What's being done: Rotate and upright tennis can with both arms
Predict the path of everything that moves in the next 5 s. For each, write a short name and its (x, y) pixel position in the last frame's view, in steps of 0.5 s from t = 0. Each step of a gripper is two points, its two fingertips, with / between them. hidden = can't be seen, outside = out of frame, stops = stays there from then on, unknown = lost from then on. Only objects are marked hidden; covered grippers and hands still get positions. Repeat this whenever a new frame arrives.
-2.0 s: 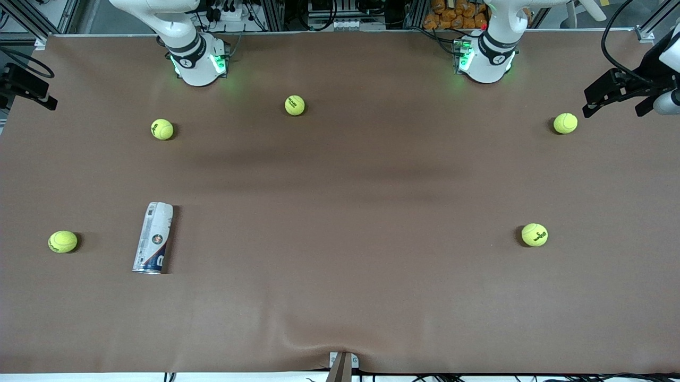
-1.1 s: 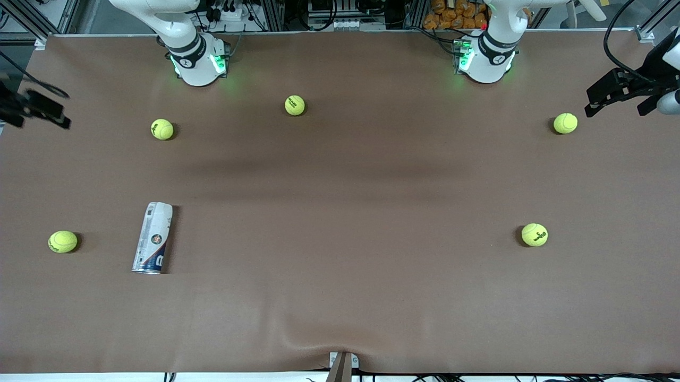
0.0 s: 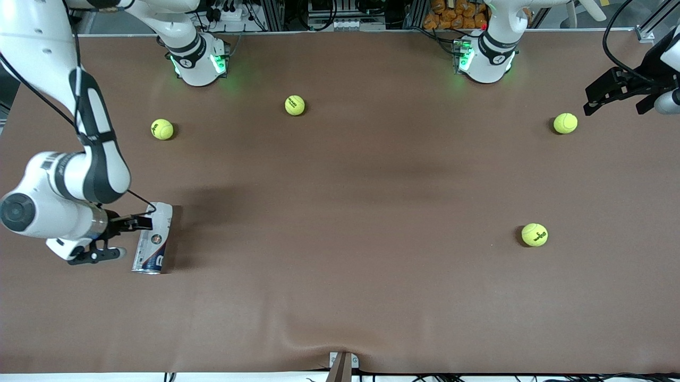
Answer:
white and blue tennis can: (153, 238) (153, 239) (154, 240) (177, 245) (236, 249) (289, 230) (327, 214) (336, 212) (338, 221) (338, 225) (337, 219)
robot's left gripper: (588, 112)/(636, 110) (588, 112)/(637, 110) (588, 113)/(636, 111) (588, 114)/(636, 112) (589, 114)/(637, 112) (589, 114)/(637, 112) (589, 114)/(637, 112) (589, 114)/(637, 112) (586, 117)/(633, 117) (582, 120)/(630, 120) (517, 156)/(550, 159)
robot's right gripper: (118, 232)/(148, 227) (134, 244)/(162, 239) (138, 242)/(165, 236) (150, 255)/(169, 243) (235, 259)/(247, 239) (298, 237)/(300, 220) (331, 224)/(327, 208) (340, 221)/(337, 206) (340, 230)/(336, 206) (334, 220)/(332, 192) (277, 237)/(290, 206)

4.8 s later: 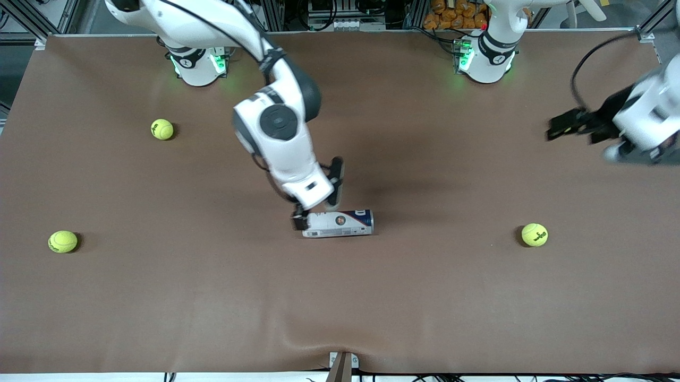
white and blue tennis can: (338, 223) (337, 213) (337, 213) (337, 212) (337, 211) (337, 216) (336, 216) (336, 219) (343, 212) (343, 191) (340, 178)
robot's left gripper: (551, 136)/(591, 138) (472, 180)/(496, 180) (418, 187)/(435, 181) (399, 196)/(407, 192) (386, 206)/(389, 206) (376, 211)/(378, 213) (365, 219)/(367, 219) (359, 220)/(359, 220) (368, 225)/(368, 225) (357, 196)/(358, 196) (334, 169)/(335, 169)
robot's right gripper: (307, 226)/(312, 196) (228, 242)/(251, 214) (139, 207)/(174, 185) (52, 149)/(95, 138) (27, 119)/(72, 117) (15, 116)/(62, 116) (4, 104)/(49, 107) (3, 107)/(48, 110) (14, 112)/(59, 114) (24, 117)/(69, 118) (26, 118)/(70, 119)

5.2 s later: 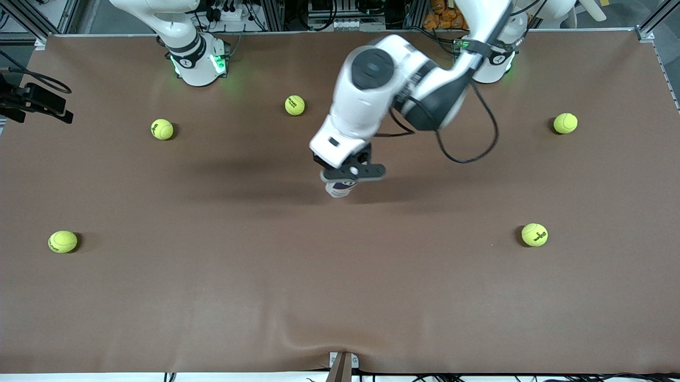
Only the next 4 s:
white and blue tennis can: (340, 178) (345, 180) (350, 182) (355, 183) stops
robot's left gripper: (335, 169)/(336, 169) (333, 173)/(334, 173) (324, 175)/(342, 175) (341, 170)/(378, 168) (436, 161)/(480, 154) (536, 145)/(585, 140) (569, 127)/(614, 122) (579, 116)/(623, 111) (581, 115)/(626, 112)

